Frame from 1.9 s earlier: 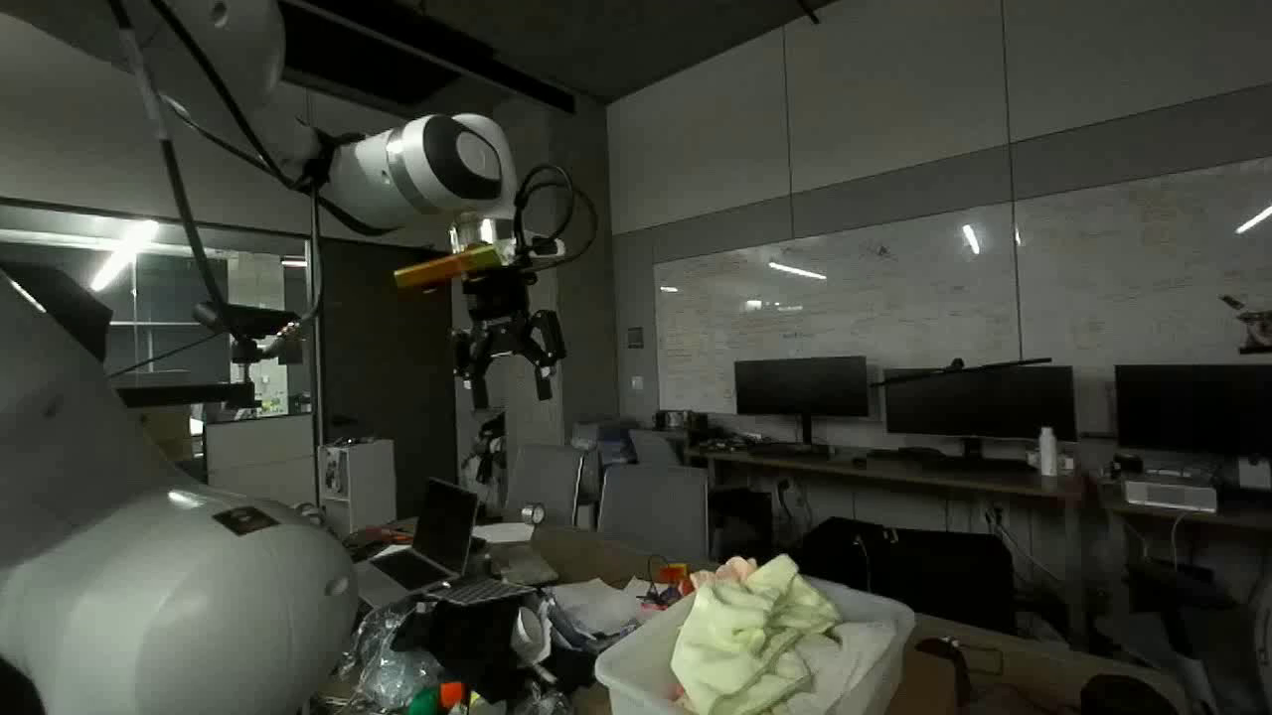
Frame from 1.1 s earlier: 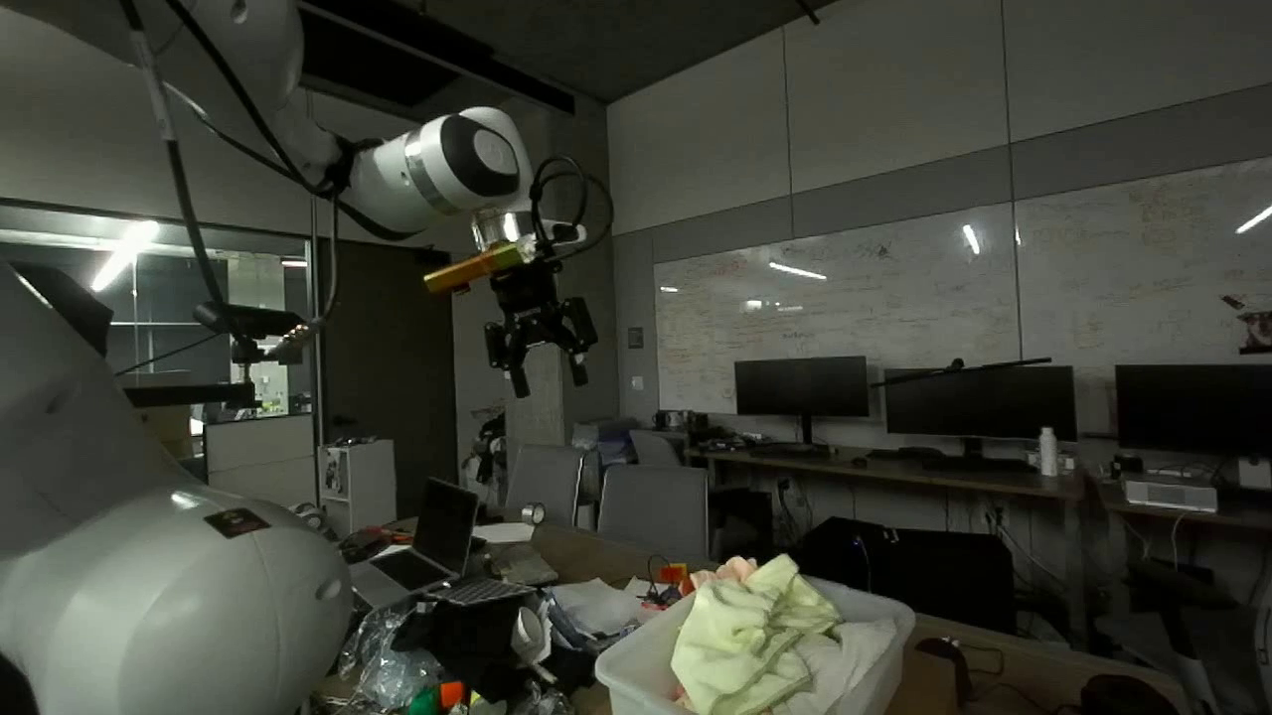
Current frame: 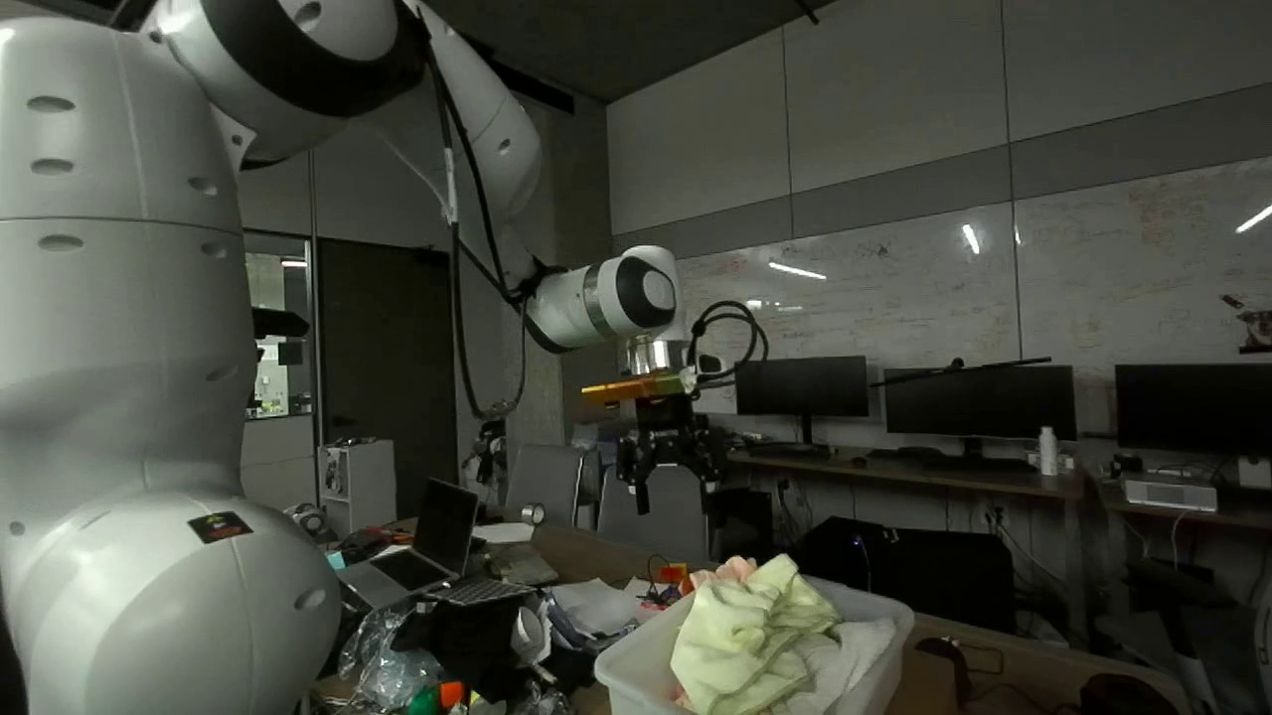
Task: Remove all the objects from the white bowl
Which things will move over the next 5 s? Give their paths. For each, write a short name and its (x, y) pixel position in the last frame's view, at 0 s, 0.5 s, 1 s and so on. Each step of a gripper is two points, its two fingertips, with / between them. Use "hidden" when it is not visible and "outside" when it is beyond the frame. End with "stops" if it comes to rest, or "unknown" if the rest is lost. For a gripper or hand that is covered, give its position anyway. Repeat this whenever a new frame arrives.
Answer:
pale green cloth: (751, 638) (751, 638) (751, 638) (751, 641) (747, 651) (745, 653) (743, 636) (734, 559) (664, 455) (613, 475) (579, 578)
gripper: (707, 509)/(647, 512) (729, 537)/(667, 538) (755, 571)/(692, 570) (790, 606)/(725, 605) (790, 640)/(723, 637) (770, 660)/(729, 656) (756, 598)/(752, 598) (737, 495)/(734, 495) (675, 369)/(673, 370) (552, 357)/(549, 358) (520, 390)/(506, 391)

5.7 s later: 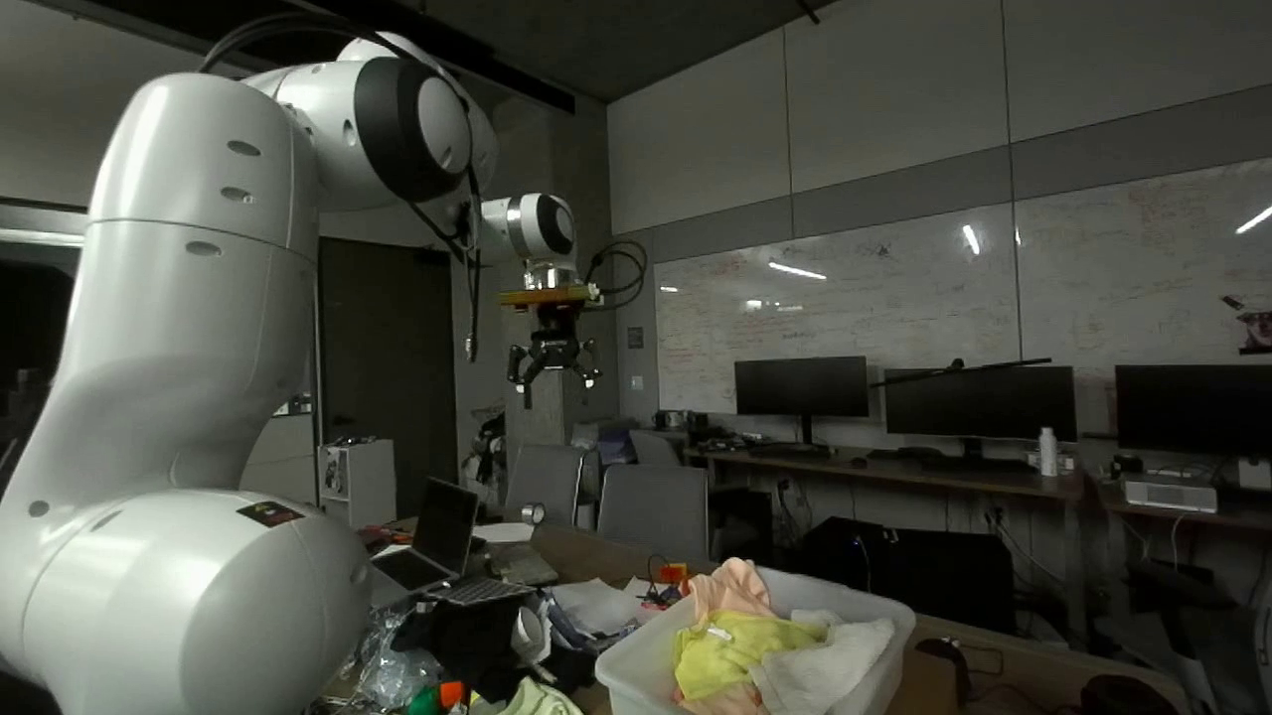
gripper: (584, 403)/(532, 407) (646, 453)/(589, 457) (697, 545)/(638, 542) (724, 608)/(673, 597) (711, 651)/(670, 631) (717, 658)/(672, 637) (746, 648)/(686, 636) (773, 624)/(711, 619) (809, 616)/(745, 614) (820, 674)/(753, 669) (811, 685)/(766, 680)

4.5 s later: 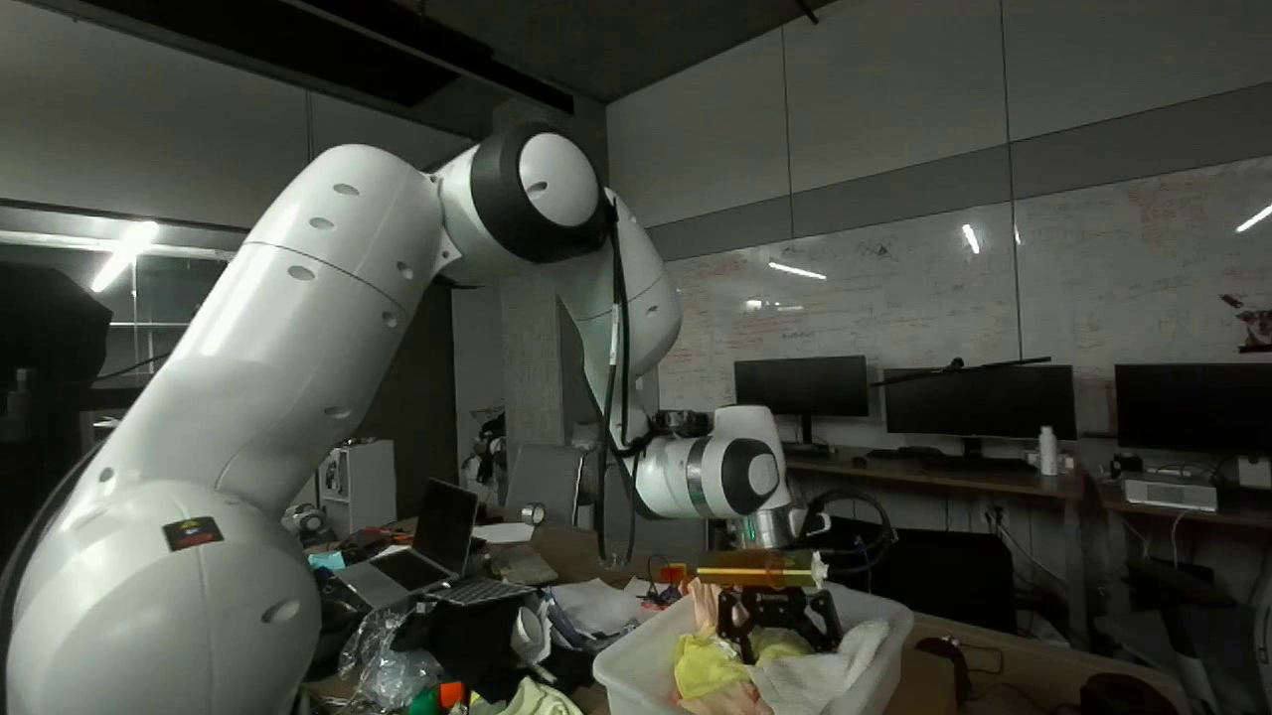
yellow cloth: (737, 661) (741, 655) (744, 642) (737, 548) (670, 469) (590, 402) (533, 429) (547, 606) (537, 707) stops
peach cloth: (725, 655) (728, 653) (729, 650) (704, 623) (632, 563) (550, 500) (491, 516) (536, 637) (554, 713) stops
white cloth: (821, 675) (818, 672) (814, 665) (780, 617) (700, 549) (612, 483) (554, 506) (578, 657) hidden hidden hidden
gripper: (821, 677)/(753, 672) (810, 685)/(767, 680) (792, 650)/(781, 648) (763, 547)/(763, 547) (705, 426)/(705, 426) (596, 392)/(596, 392) (549, 399)/(549, 399) (567, 394)/(547, 397) (592, 388)/(549, 397) (582, 396)/(529, 407) (559, 426)/(499, 433)

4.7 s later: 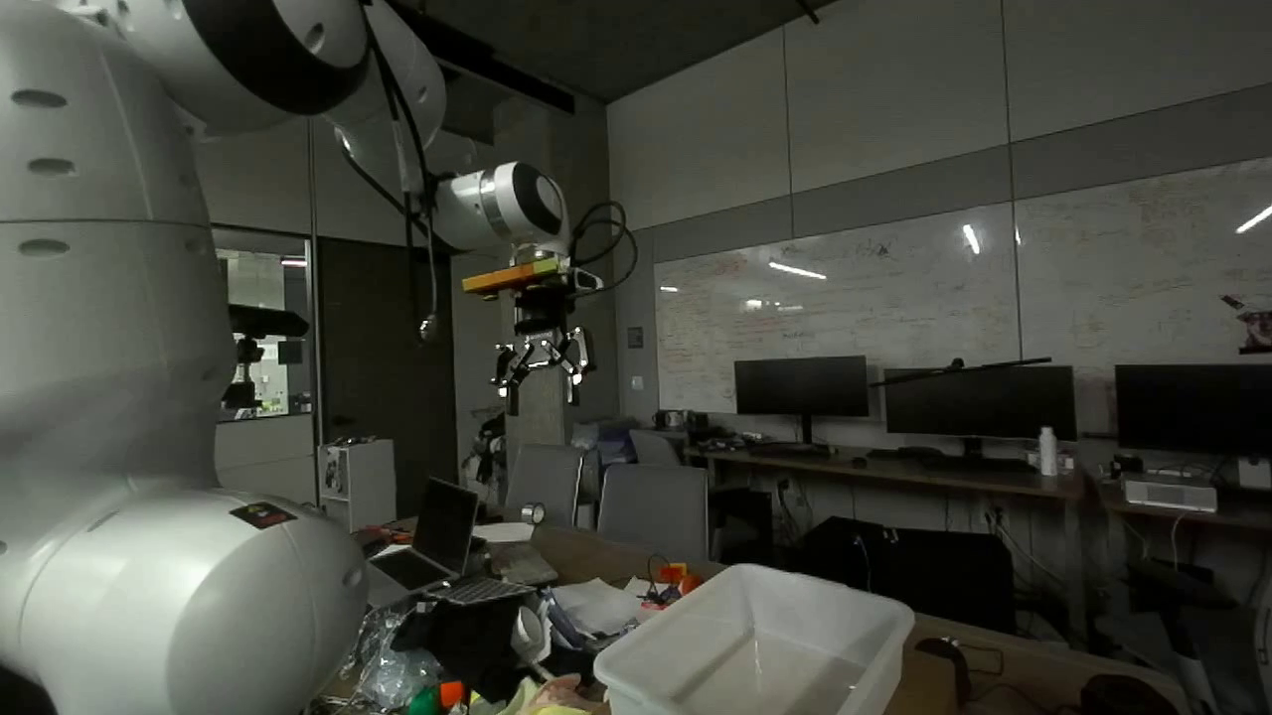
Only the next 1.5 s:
gripper: (575, 403)/(519, 414) (554, 437)/(496, 441) (557, 459)/(511, 457) (578, 465)/(527, 477)

